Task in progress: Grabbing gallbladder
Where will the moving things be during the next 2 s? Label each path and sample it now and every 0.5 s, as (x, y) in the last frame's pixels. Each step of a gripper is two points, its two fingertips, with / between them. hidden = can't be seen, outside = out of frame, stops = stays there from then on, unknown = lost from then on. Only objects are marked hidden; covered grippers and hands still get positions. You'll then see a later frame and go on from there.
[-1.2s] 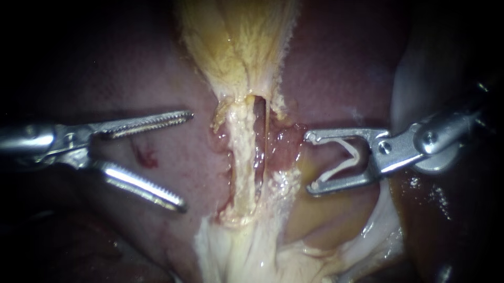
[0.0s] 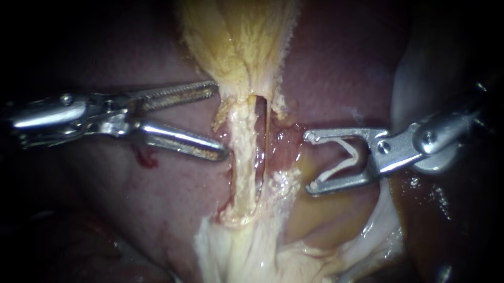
left gripper: (217, 87)/(227, 154) (228, 99)/(236, 133) (229, 104)/(231, 119) (220, 102)/(220, 116) (192, 86)/(191, 101)

